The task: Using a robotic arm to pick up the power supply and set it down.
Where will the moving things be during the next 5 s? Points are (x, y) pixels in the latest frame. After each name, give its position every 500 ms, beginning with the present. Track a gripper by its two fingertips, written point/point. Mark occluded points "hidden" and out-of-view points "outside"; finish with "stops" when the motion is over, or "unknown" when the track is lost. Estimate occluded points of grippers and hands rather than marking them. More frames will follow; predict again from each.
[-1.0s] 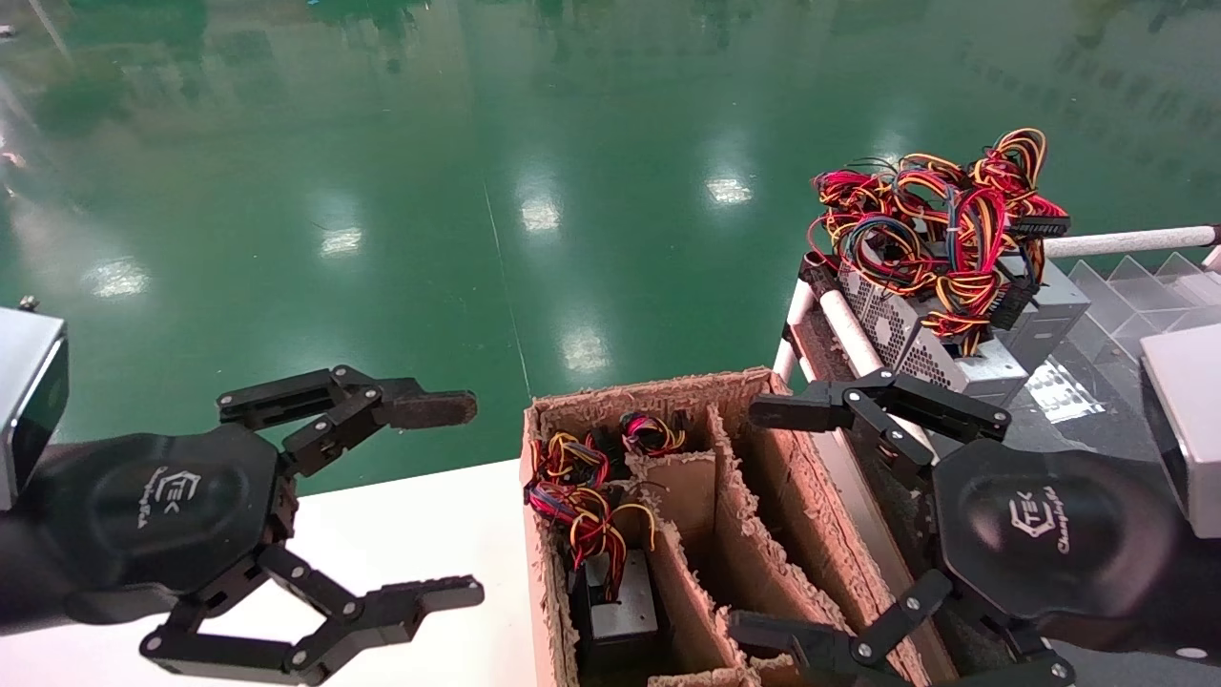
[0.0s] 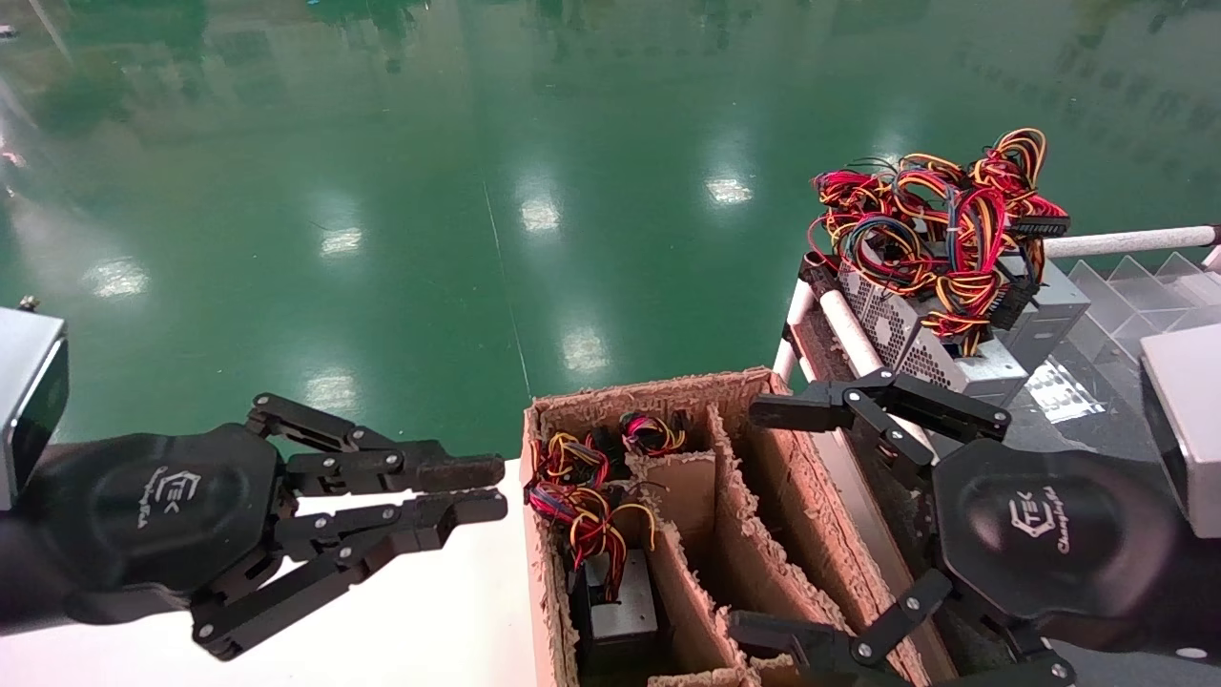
grey power supply with coloured cables: (609, 590) (609, 590) (609, 590) (609, 590) (609, 590) (609, 590) (609, 590) (609, 590) (615, 559) (658, 490) (770, 388)
robot's left gripper: (503, 516)/(503, 465) (505, 496)/(505, 483) (505, 507)/(504, 472) (494, 551)/(494, 436) (472, 594)/(475, 408) (462, 609)/(468, 400) stops
robot's right gripper: (737, 622)/(748, 450) (737, 622)/(748, 450) (730, 616)/(743, 454) (671, 571)/(695, 462) (584, 579)/(612, 489) (549, 571)/(576, 498) (543, 543)/(560, 503) (549, 523)/(555, 510) (576, 470)/(580, 461) (663, 343)/(666, 334) (821, 187)/(826, 178)

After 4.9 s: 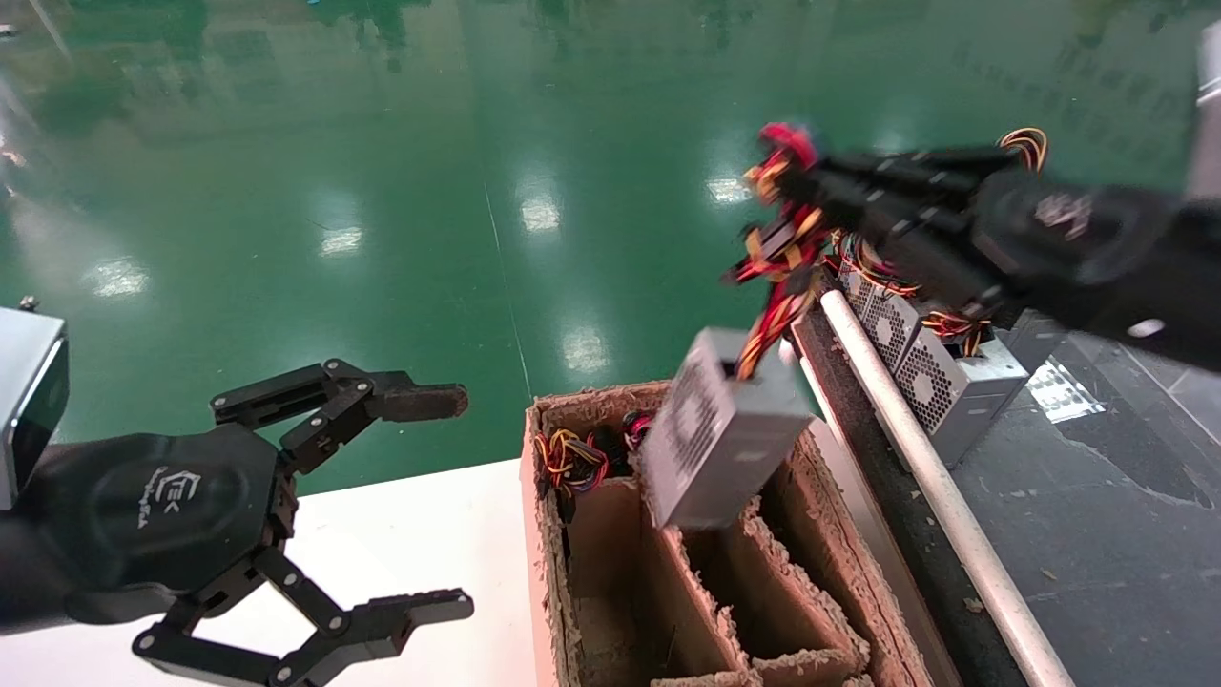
grey power supply with coloured cables: (735, 397) (910, 351) (986, 392) (1063, 433) (1077, 418) (1075, 389) (1066, 368) (1047, 374) (1037, 361) stops
robot's right gripper: (784, 209)/(788, 200) (967, 166)/(972, 157) (1081, 192)/(1086, 184) (1211, 215)/(1218, 207) outside (1196, 242)/(1204, 236) (1130, 221)/(1138, 215) (1088, 205)/(1095, 200) (1068, 201)/(1076, 196) (1067, 211)/(1081, 201) (1051, 202)/(1088, 174)

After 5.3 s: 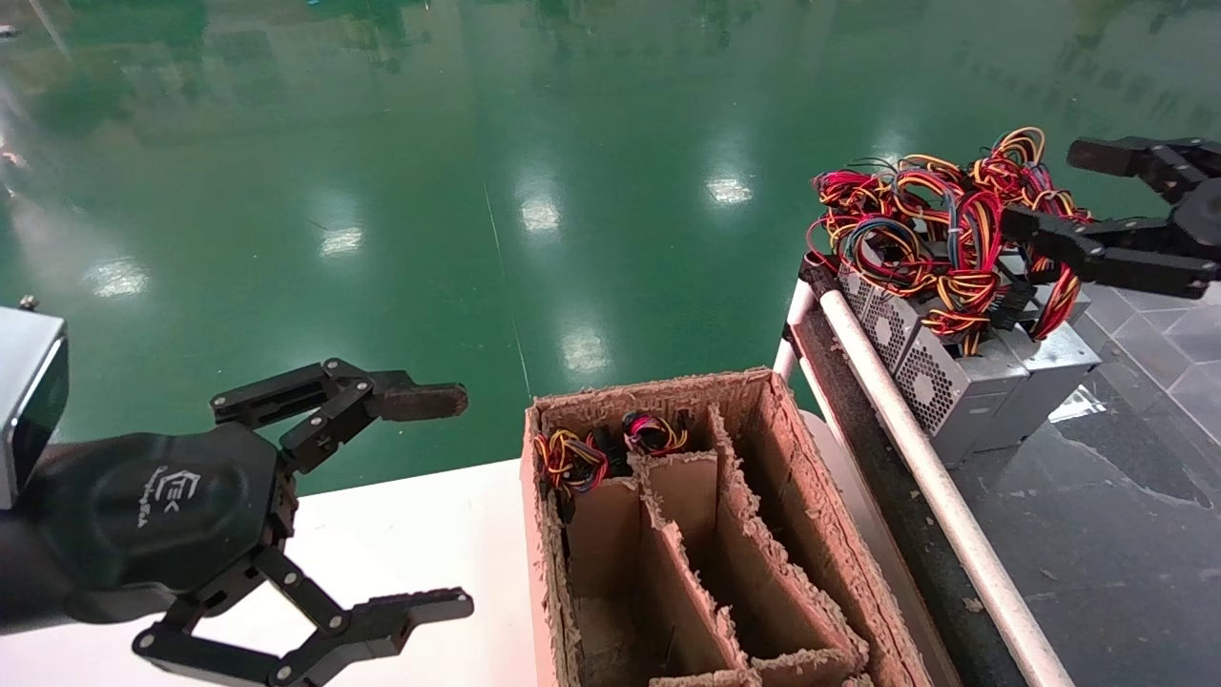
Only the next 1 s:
robot's right gripper: (1009, 215)/(1057, 171) (926, 265)/(973, 198) unknown

